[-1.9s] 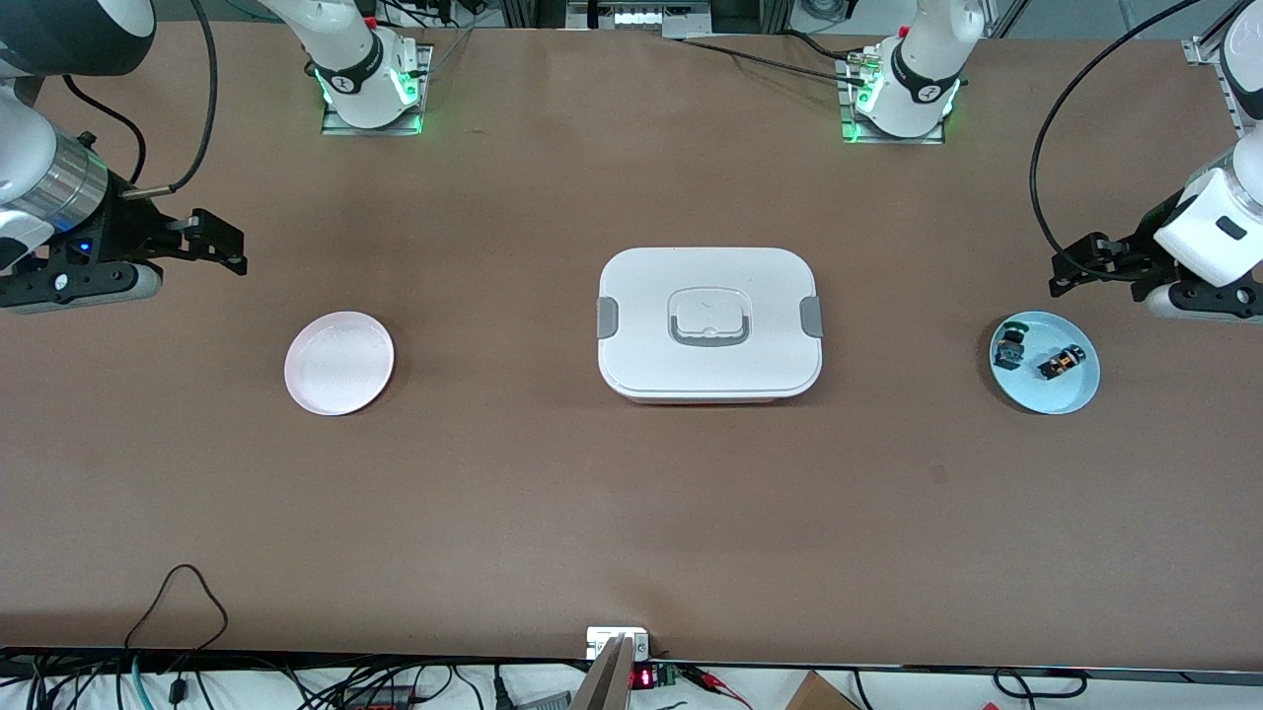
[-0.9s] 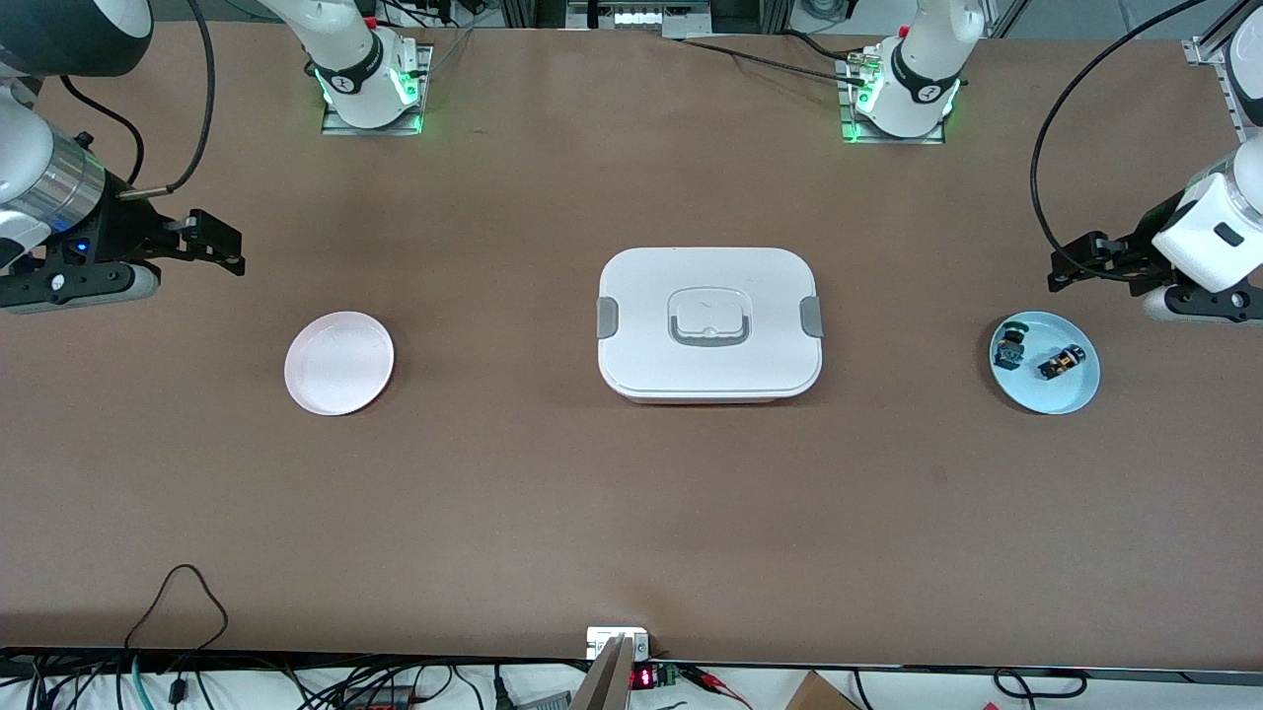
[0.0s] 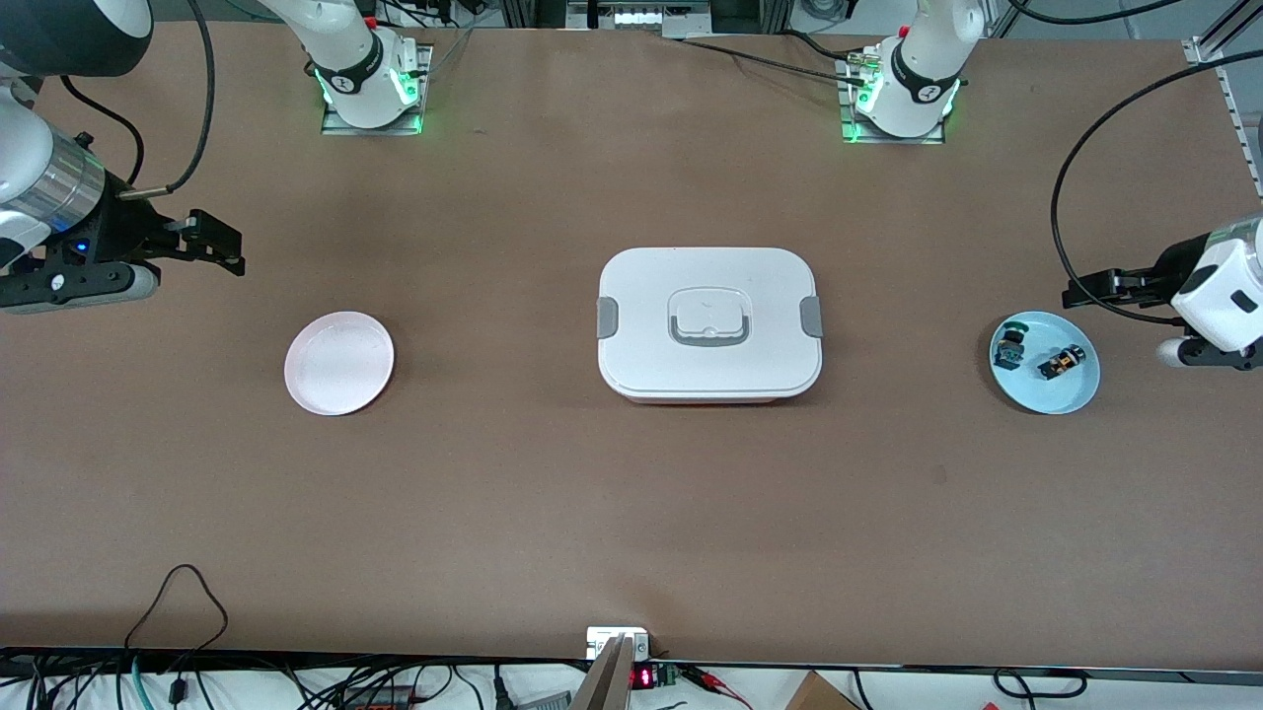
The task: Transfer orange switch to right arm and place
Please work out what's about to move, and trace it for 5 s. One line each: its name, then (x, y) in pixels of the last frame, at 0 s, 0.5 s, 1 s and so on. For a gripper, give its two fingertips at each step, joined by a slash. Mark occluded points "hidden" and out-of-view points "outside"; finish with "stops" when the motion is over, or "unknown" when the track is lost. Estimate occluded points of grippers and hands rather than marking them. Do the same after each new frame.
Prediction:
robot's left gripper: (1068, 300)/(1137, 300) (1095, 328)/(1158, 322) (1076, 364)/(1133, 358) (1053, 356)/(1099, 344) (1044, 377)/(1087, 363) (1042, 377)/(1085, 363) (1044, 378)/(1088, 367) (1046, 375)/(1096, 376) (1045, 353)/(1094, 375) (1049, 334)/(1086, 372) (1055, 337)/(1081, 384)
robot's right gripper: (161, 279)/(238, 269) (161, 279)/(238, 269) (161, 279)/(238, 270) (161, 279)/(238, 270) (159, 283)/(237, 274) (157, 292)/(235, 283) (155, 299)/(234, 289) (146, 308)/(226, 298) (145, 302)/(227, 291) (167, 278)/(246, 260) (154, 266)/(236, 246)

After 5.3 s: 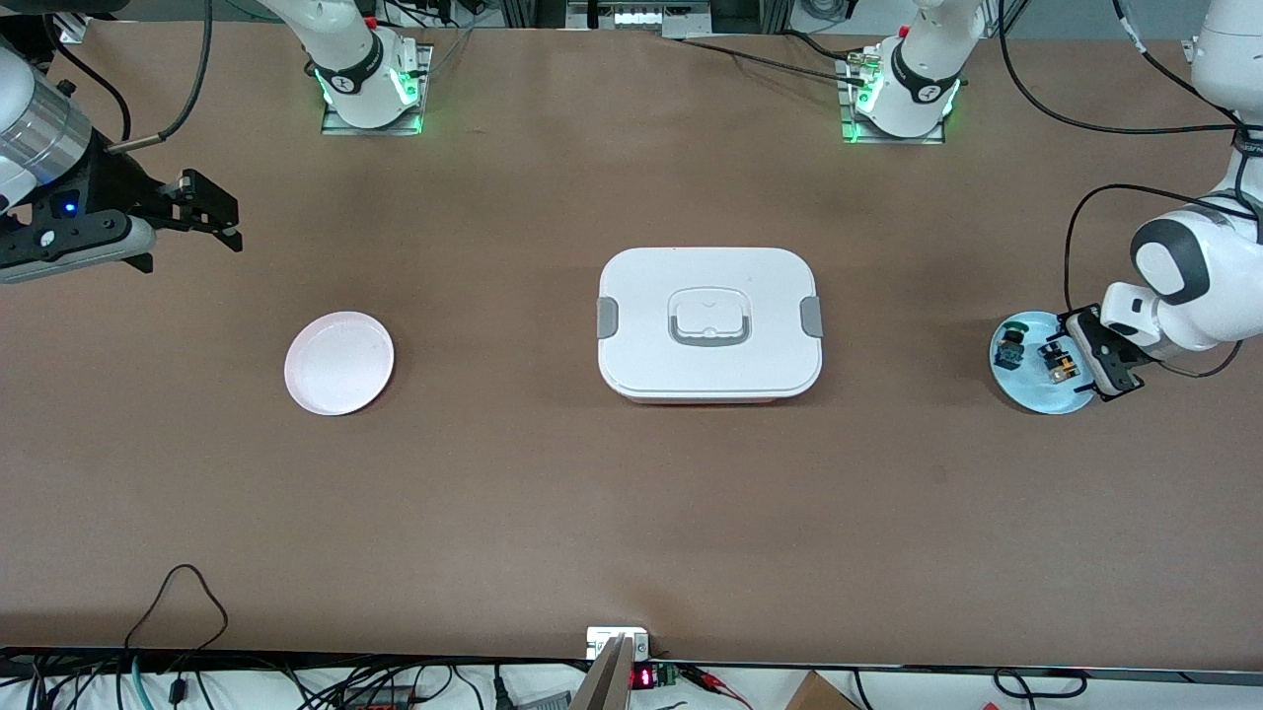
orange and black switch: (1058, 361) (1058, 361) (1056, 359) (1070, 343) (985, 333) (880, 320) (765, 305) (681, 303) (644, 299) (610, 296) (612, 296)
robot's left gripper: (1052, 341)/(1078, 388) (1041, 336)/(1066, 381) (1040, 346)/(1059, 379) (1052, 327)/(1068, 363) (1007, 317)/(1013, 359) (869, 281)/(859, 330) (756, 264)/(746, 320) (657, 268)/(658, 327) (625, 269)/(631, 329) (596, 258)/(602, 316) (598, 260)/(604, 319)
robot's right gripper: (153, 266)/(235, 246) (150, 266)/(232, 247) (150, 266)/(232, 247) (150, 266)/(232, 247) (180, 247)/(255, 222) (264, 249)/(302, 212) (368, 267)/(355, 233) (468, 273)/(440, 240) (554, 275)/(535, 244) (605, 286)/(590, 264) (622, 279)/(610, 260)

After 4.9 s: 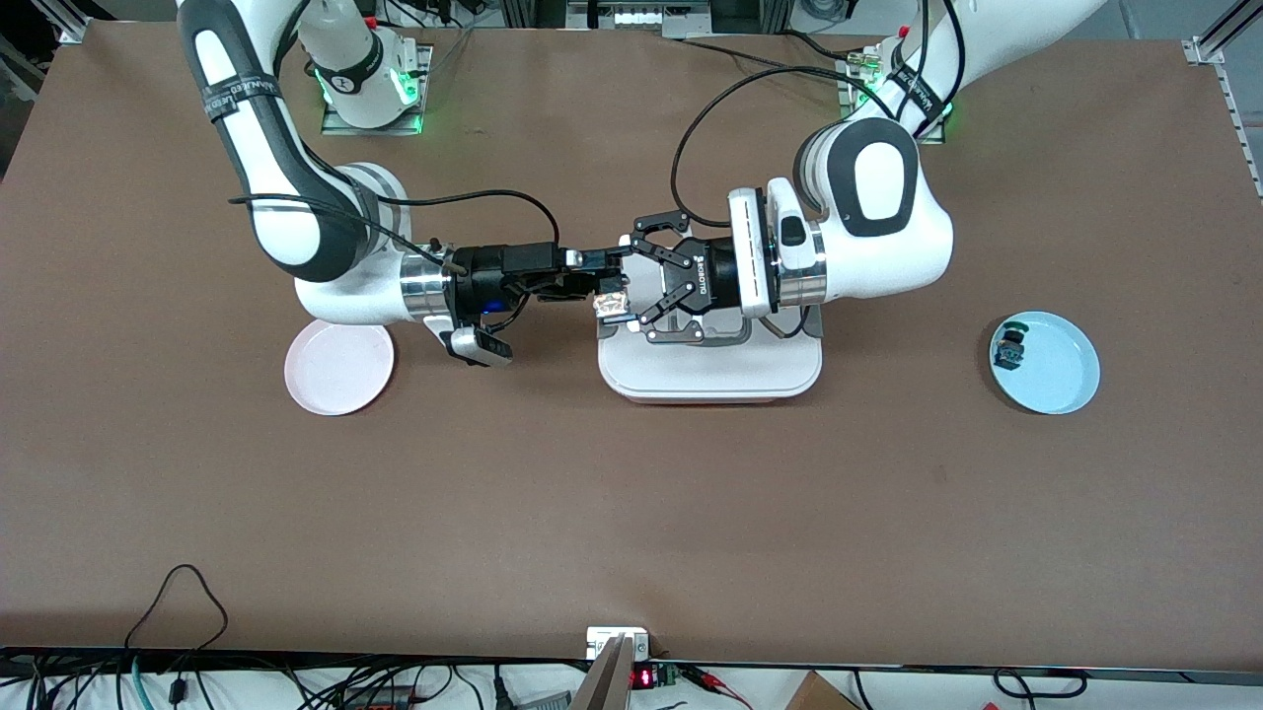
orange and black switch: (612, 296) (612, 296) (612, 296) (611, 296) (579, 302) (546, 308) (468, 311) (365, 313) (275, 316) (280, 320) (286, 324)
robot's left gripper: (598, 260)/(604, 319) (598, 260)/(604, 319) (598, 261)/(604, 319) (598, 261)/(605, 319) (599, 257)/(607, 323) (605, 250)/(614, 328) (631, 245)/(635, 324) (746, 221)/(730, 294) (851, 198)/(832, 269) (926, 194)/(940, 265) (950, 219)/(1006, 266)
robot's right gripper: (623, 279)/(612, 259) (625, 277)/(617, 263) (625, 277)/(619, 269) (625, 277)/(620, 270) (624, 277)/(619, 270) (594, 288)/(587, 280) (472, 293)/(462, 284) (347, 298)/(348, 285) (256, 302)/(275, 289) (206, 276)/(234, 269) (251, 296)/(277, 290)

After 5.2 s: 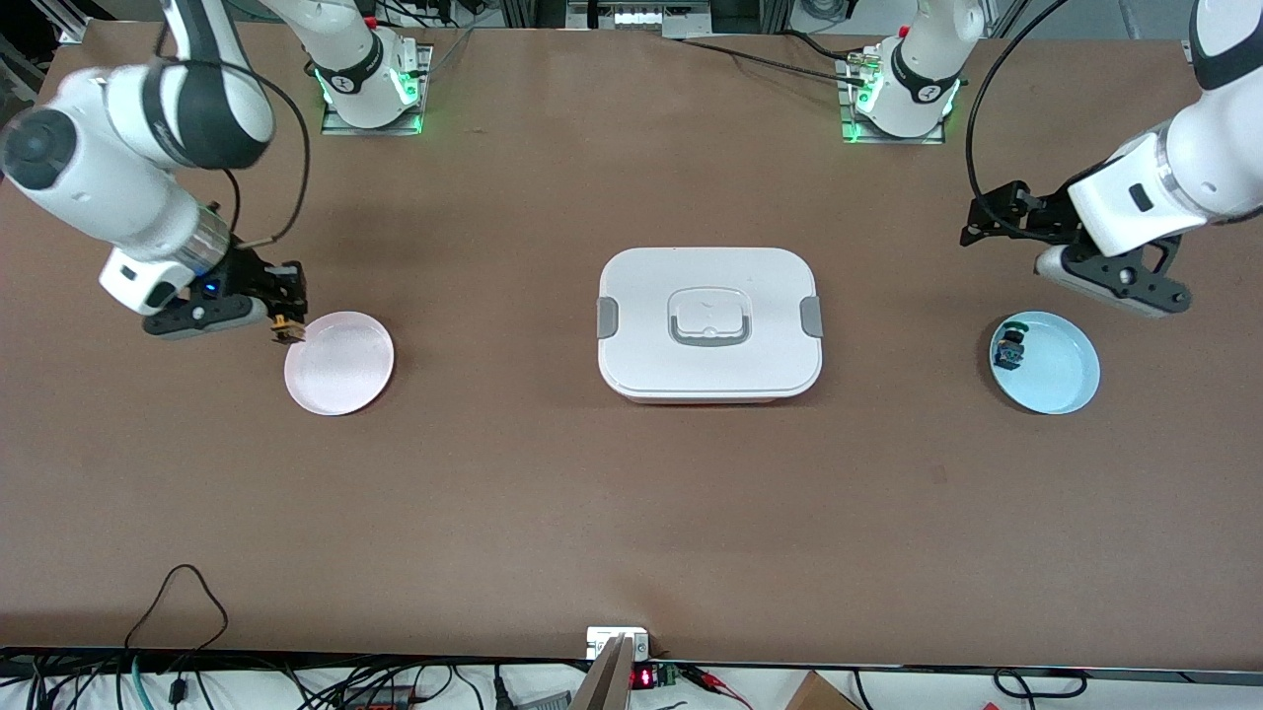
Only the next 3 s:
orange and black switch: (288, 325) (326, 346) (354, 364) stops
robot's left gripper: (965, 238)/(1032, 265) (1020, 236)/(1098, 241) (1044, 241)/(1123, 241) (1054, 242)/(1132, 241) stops
robot's right gripper: (276, 314)/(301, 309) (328, 346)/(349, 342) (345, 362)/(365, 358) (333, 365)/(372, 358) (252, 304)/(315, 291) (156, 242)/(234, 225) (167, 283)/(242, 266)

